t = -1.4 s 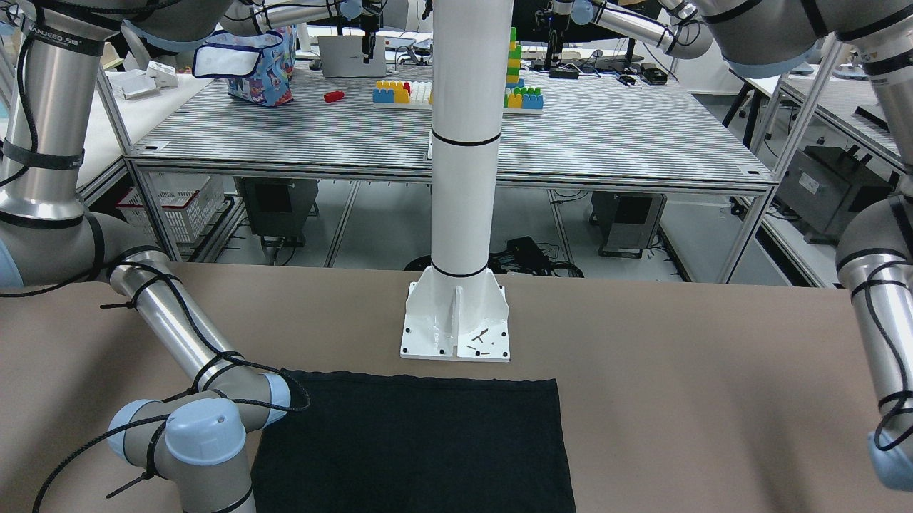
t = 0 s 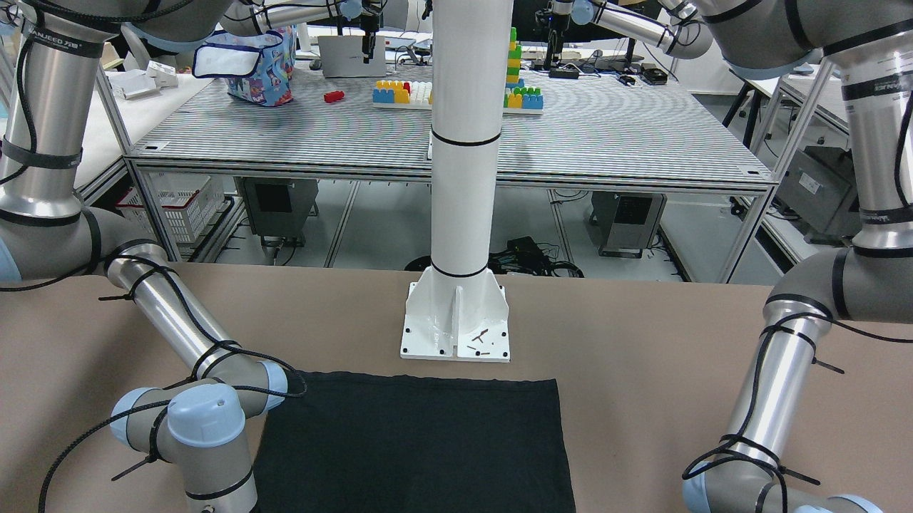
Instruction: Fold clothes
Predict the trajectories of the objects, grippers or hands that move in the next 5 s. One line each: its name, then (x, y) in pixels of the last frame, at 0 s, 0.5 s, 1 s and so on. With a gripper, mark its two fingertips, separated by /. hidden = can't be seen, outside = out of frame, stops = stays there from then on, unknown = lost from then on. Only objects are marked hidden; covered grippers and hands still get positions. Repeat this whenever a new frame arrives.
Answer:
left gripper: outside outside outside outside outside outside outside outside outside (251, 469)/(297, 473) (258, 431)/(297, 433)
right gripper: outside outside outside outside outside outside outside outside outside (538, 473)/(583, 486) (544, 452)/(586, 466)

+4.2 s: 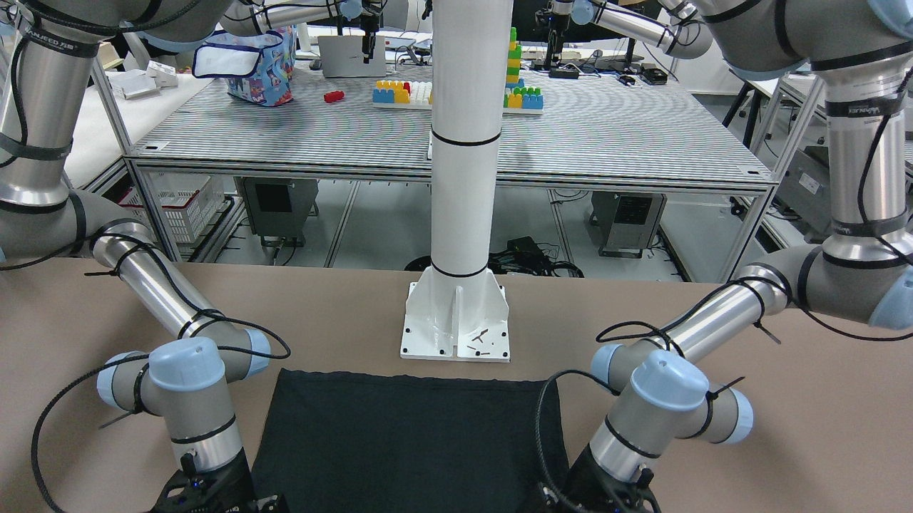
left gripper: outside (252, 466)/(297, 471) (262, 409)/(297, 410) (272, 373)/(296, 371) (281, 371)/(294, 370) (289, 368)/(294, 368) (291, 366)/(297, 366) (291, 366)/(297, 366) (291, 366)/(297, 366) (290, 366)/(296, 366) (288, 358)/(294, 358)
right gripper: outside (538, 472)/(584, 485) (548, 439)/(588, 454) (553, 416)/(590, 432) (553, 409)/(590, 423) (551, 387)/(583, 396) (548, 368)/(572, 370) (546, 370)/(564, 372) (543, 375)/(558, 377) (552, 380)/(559, 382) (558, 364)/(563, 366)

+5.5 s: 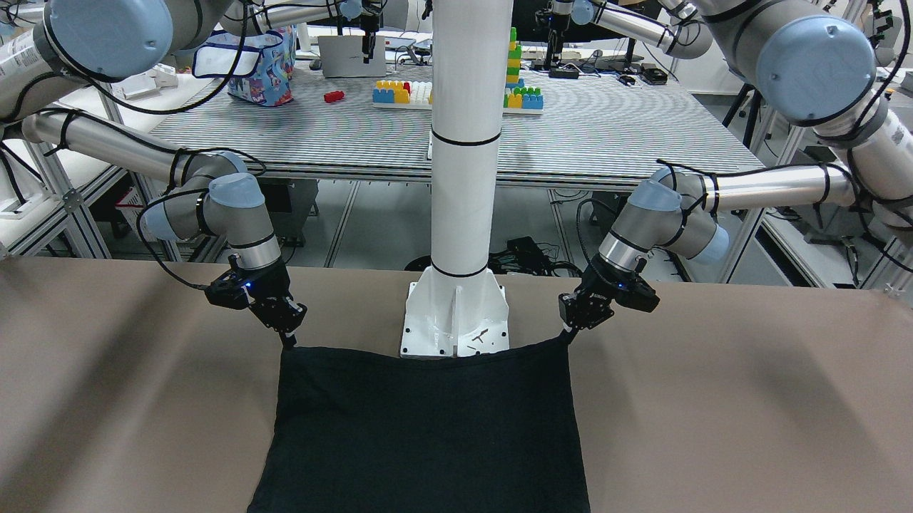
black cloth garment: (424, 437) (414, 462) (405, 486) (397, 507) hidden hidden hidden hidden hidden hidden hidden

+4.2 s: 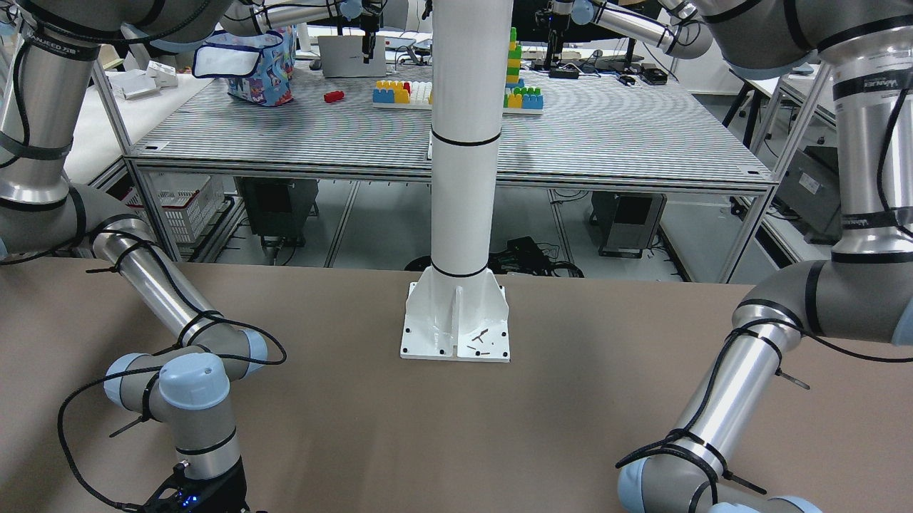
black cloth garment: hidden hidden hidden hidden (330, 486) (347, 471) (364, 456) (372, 449) (372, 449) (382, 452) (407, 462)
left gripper: outside outside outside outside (272, 423)/(284, 421) (307, 389)/(329, 388) (342, 355)/(374, 355) (356, 344)/(393, 343) (352, 352)/(389, 350) (349, 360)/(387, 358) (349, 368)/(387, 366)

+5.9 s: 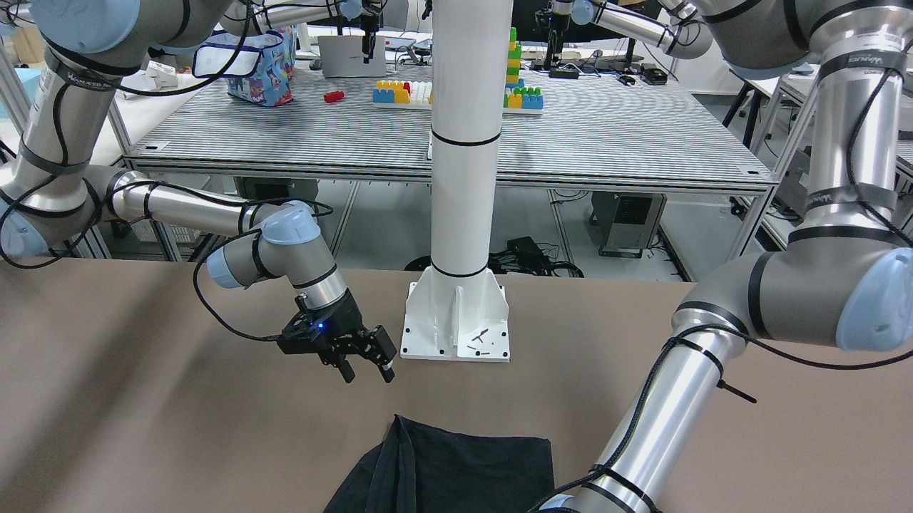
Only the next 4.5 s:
black cloth garment: (449, 477) (449, 477) (449, 478) (449, 478) (449, 478) (445, 476) (425, 465) (414, 460) stops
left gripper: (349, 380)/(388, 380) (367, 407)/(403, 405) (382, 427)/(413, 425) (390, 436)/(412, 434) (398, 444)/(412, 443) (397, 444)/(404, 444) (366, 412)/(372, 412) (342, 419)/(358, 418) (326, 459)/(360, 456) (309, 498)/(362, 493)

